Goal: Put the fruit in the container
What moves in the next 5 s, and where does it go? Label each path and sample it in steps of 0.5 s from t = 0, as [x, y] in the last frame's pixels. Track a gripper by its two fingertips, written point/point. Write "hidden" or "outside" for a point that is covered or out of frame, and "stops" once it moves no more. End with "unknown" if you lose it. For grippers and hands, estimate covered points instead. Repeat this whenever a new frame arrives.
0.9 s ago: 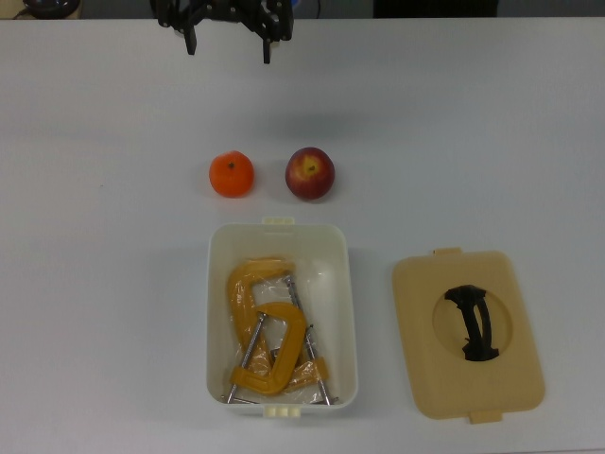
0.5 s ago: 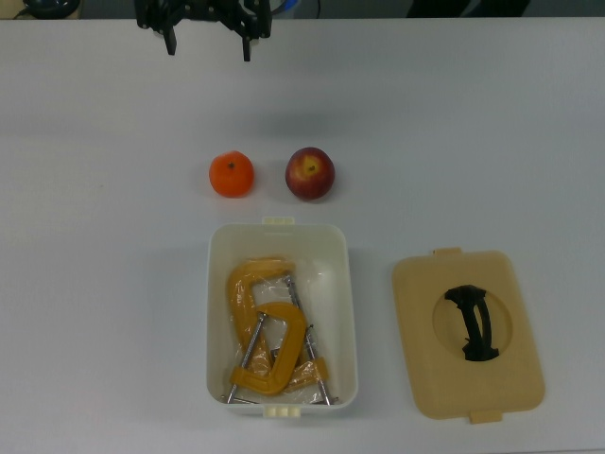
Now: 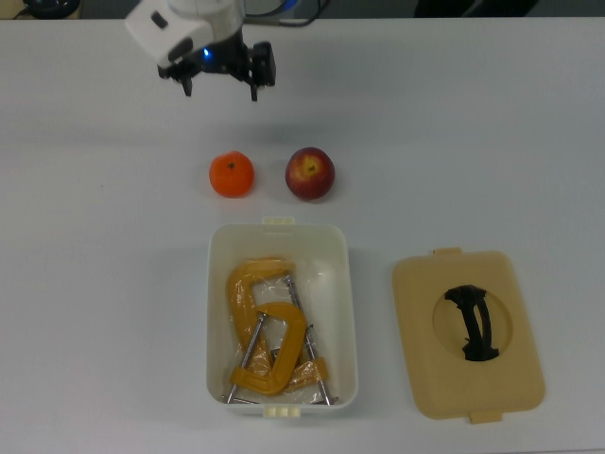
orange mandarin: [232, 174] [232, 174] [228, 176] [222, 177] [221, 185] [240, 248] [242, 263] [243, 271] stops
red apple: [310, 173] [310, 173] [310, 173] [310, 173] [310, 173] [310, 173] [310, 173] [307, 173] [309, 173] [305, 175] [301, 202]
gripper: [193, 93]/[252, 97] [195, 143]/[250, 146] [199, 166]/[250, 172] [202, 172]/[246, 177] [195, 182]/[249, 186] [212, 244]/[267, 245] [242, 200]/[304, 208] [277, 162]/[331, 162] [286, 166]/[335, 165] [286, 167]/[338, 166] [273, 203]/[331, 203]

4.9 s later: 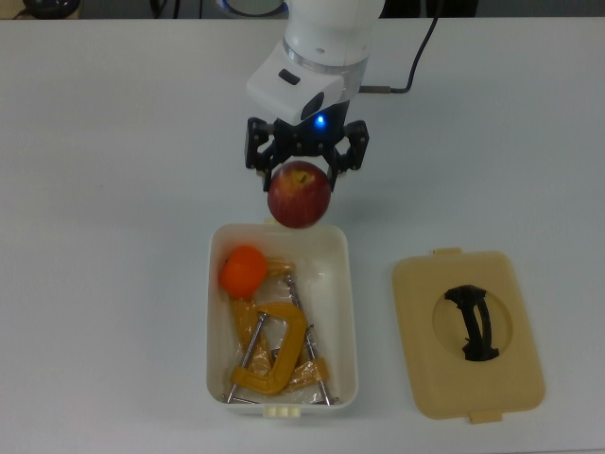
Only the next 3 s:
red apple: [299, 194] [308, 232] [312, 268] [312, 276] stops
gripper: [269, 185]/[325, 186] [282, 228]/[341, 233] [259, 184]/[324, 196] [216, 78]/[286, 82] [190, 46]/[261, 50] [176, 20]/[247, 27] [175, 19]/[246, 27]

